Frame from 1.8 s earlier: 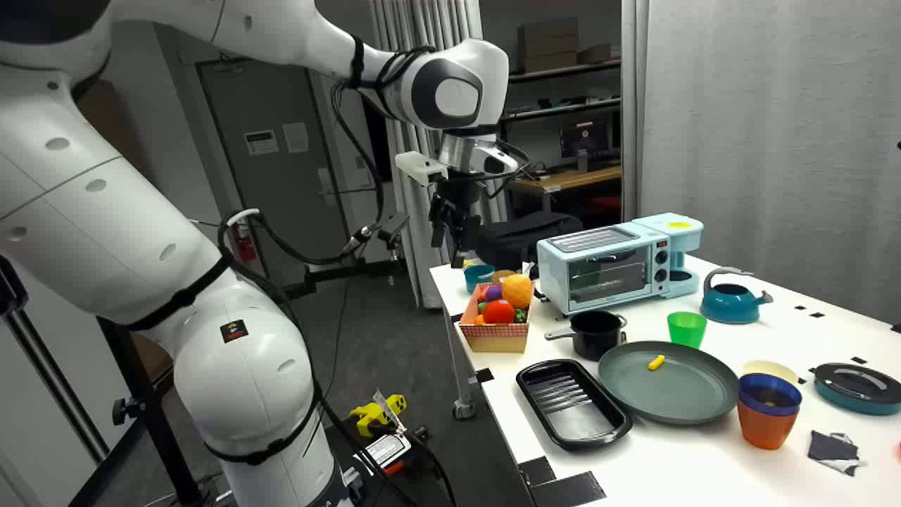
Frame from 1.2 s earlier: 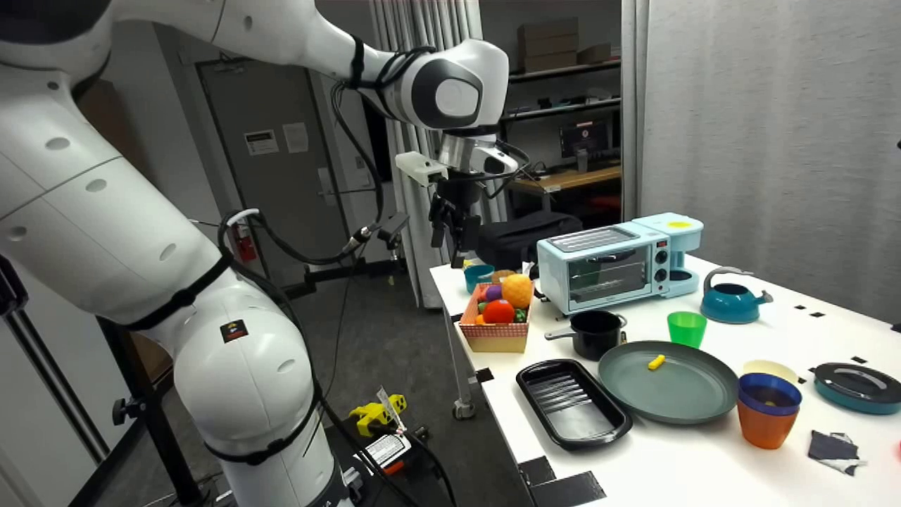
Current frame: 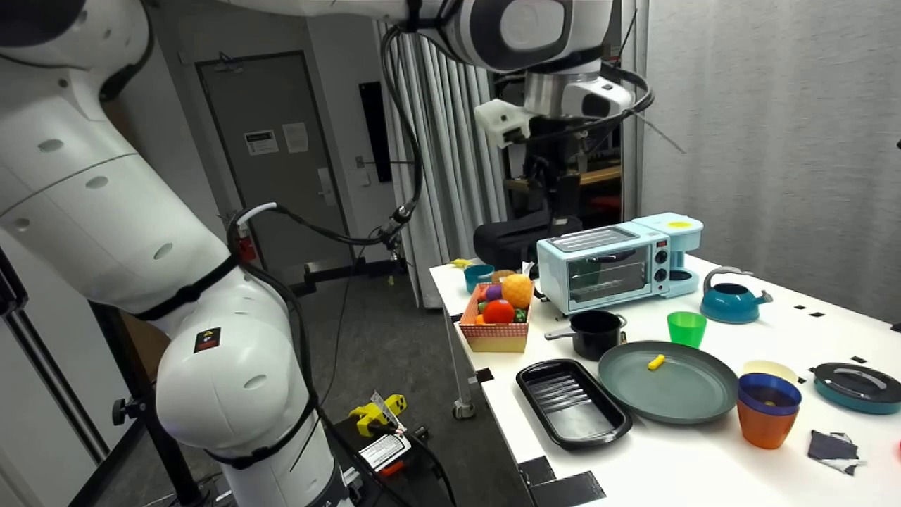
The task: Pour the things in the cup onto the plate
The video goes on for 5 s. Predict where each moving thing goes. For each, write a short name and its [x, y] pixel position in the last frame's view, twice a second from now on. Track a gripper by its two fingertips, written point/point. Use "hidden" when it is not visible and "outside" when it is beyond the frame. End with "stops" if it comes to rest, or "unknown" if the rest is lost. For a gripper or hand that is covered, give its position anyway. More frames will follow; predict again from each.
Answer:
gripper: [555, 236]/[536, 211] [660, 224]/[627, 204] [668, 223]/[634, 203] [680, 241]/[647, 219] [751, 269]/[718, 244] [794, 314]/[762, 285] [800, 327]/[769, 298] [797, 347]/[767, 317] [809, 403]/[780, 370] [816, 408]/[785, 375] [812, 409]/[782, 377]

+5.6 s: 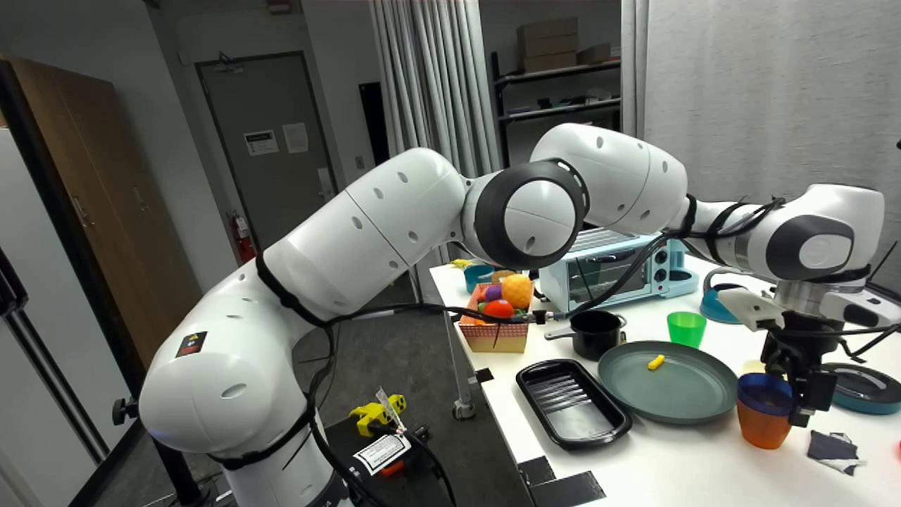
blue cup: [767, 404] [757, 403] [750, 403] [750, 403] [750, 403] [751, 403] [746, 395] [736, 380] [725, 366] [713, 348] [709, 328]
orange cup: [767, 418] [756, 418] [749, 418] [749, 418] [749, 418] [750, 418] [749, 413] [747, 403] [745, 393] [740, 399] [753, 426]
yellow toy fry: hidden hidden hidden hidden hidden hidden hidden hidden [722, 366] [714, 352] [709, 332]
gripper: [797, 425]/[772, 396] [790, 417]/[780, 406] [794, 415]/[781, 400] [801, 393]/[771, 364] [762, 390]/[733, 364] [751, 390]/[735, 376] [759, 386]/[757, 385] [761, 372]/[760, 370] [715, 354]/[713, 353] [688, 342]/[687, 341] [688, 311]/[687, 310]

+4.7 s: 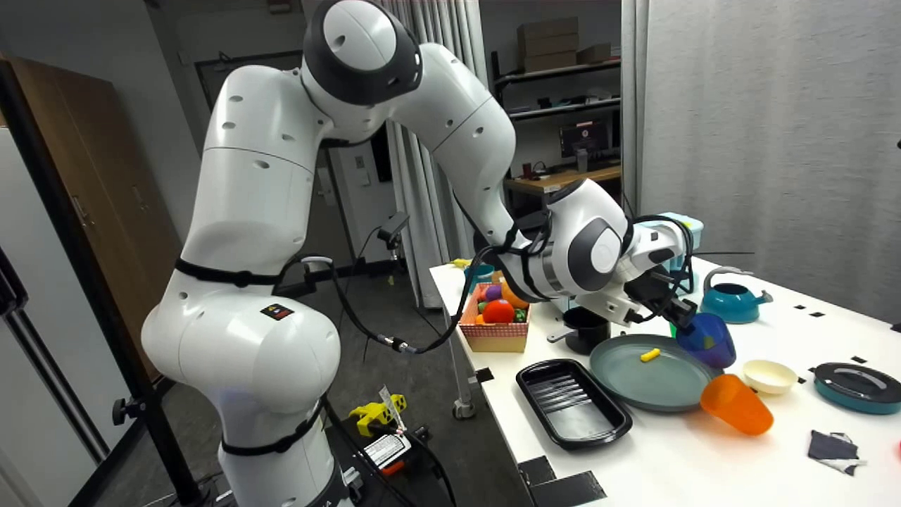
blue cup: [707, 339] [710, 318] [714, 296] [712, 285] [704, 267] [698, 246] [688, 223] [675, 197] [695, 202] [708, 200] [722, 204]
orange cup: [736, 404] [767, 445] [797, 485] [819, 504] [818, 504] [781, 487] [747, 459] [720, 427] [730, 439] [777, 447] [795, 448]
yellow toy fry: [708, 342] [709, 323] [711, 305] [706, 298] [696, 282] [689, 261] [660, 301] [619, 371] [608, 375] [607, 370] hidden
yellow toy fry: hidden hidden [715, 287] [711, 286] [701, 269] [694, 247] [683, 225] [670, 200] [687, 204] [659, 299] [624, 385]
yellow toy fry: hidden hidden [717, 286] [713, 285] [704, 267] [697, 246] [686, 223] [672, 199] [690, 202] [677, 294] [653, 368]
gripper: [687, 330]/[685, 329] [684, 301]/[682, 300] [688, 288]/[686, 288] [685, 285]/[684, 285] [682, 266]/[680, 267] [673, 242]/[672, 242] [675, 228]/[673, 227] [653, 199]/[652, 199] [670, 199]/[668, 198] [682, 194]/[681, 194] [689, 194]/[687, 193]

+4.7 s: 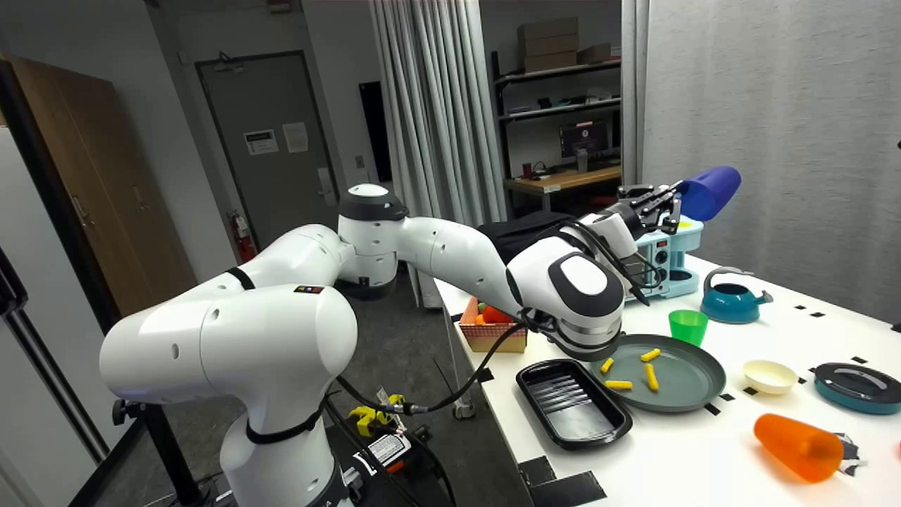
blue cup: [710, 193] [732, 214] [751, 235] [756, 267] [743, 321] [679, 409] [643, 431] [641, 401] [659, 350] [736, 277] [808, 270]
orange cup: [798, 446] [792, 449] [766, 451] [755, 452] [767, 451] [791, 448] [800, 447] [795, 448] [778, 450] [761, 451] [755, 451]
gripper: [682, 189]/[680, 188] [703, 207]/[702, 205] [733, 221]/[731, 220] [735, 250]/[733, 248] [727, 301]/[726, 300] [673, 392]/[672, 390] [629, 411]/[629, 409] [641, 396]/[640, 395] [653, 336]/[653, 335] [743, 256]/[743, 255] [813, 220]/[812, 219]

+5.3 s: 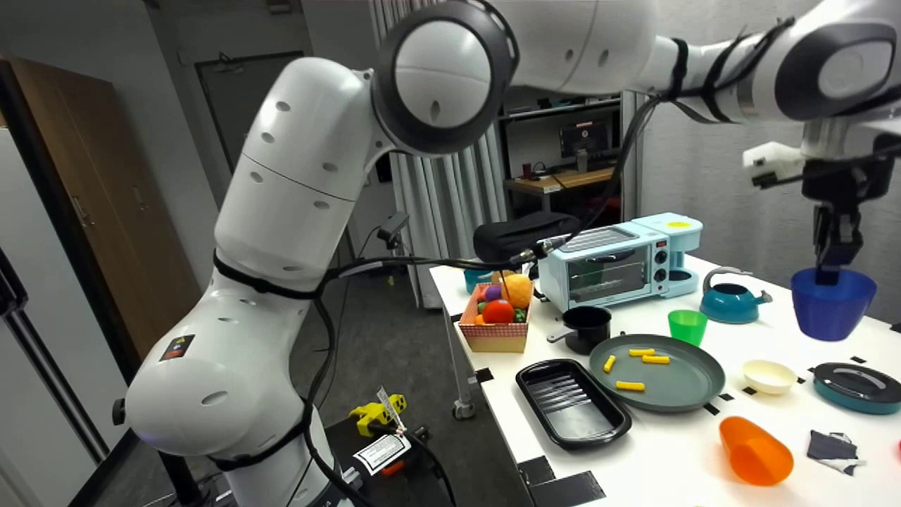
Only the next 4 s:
blue cup: [831, 303] [811, 366] [836, 346] [814, 375] [796, 395] [788, 413] [774, 411] [757, 404] [754, 403]
orange cup: [756, 451] [767, 452] [786, 449] [792, 448] [776, 450] [760, 451] [752, 450] stops
gripper: [829, 285]/[828, 284] [802, 354]/[802, 352] [831, 331]/[830, 330] [810, 360]/[809, 358] [786, 372]/[785, 369] [789, 377]/[779, 357] [797, 368]/[778, 341] [816, 354]/[784, 326] [830, 370]/[788, 341]

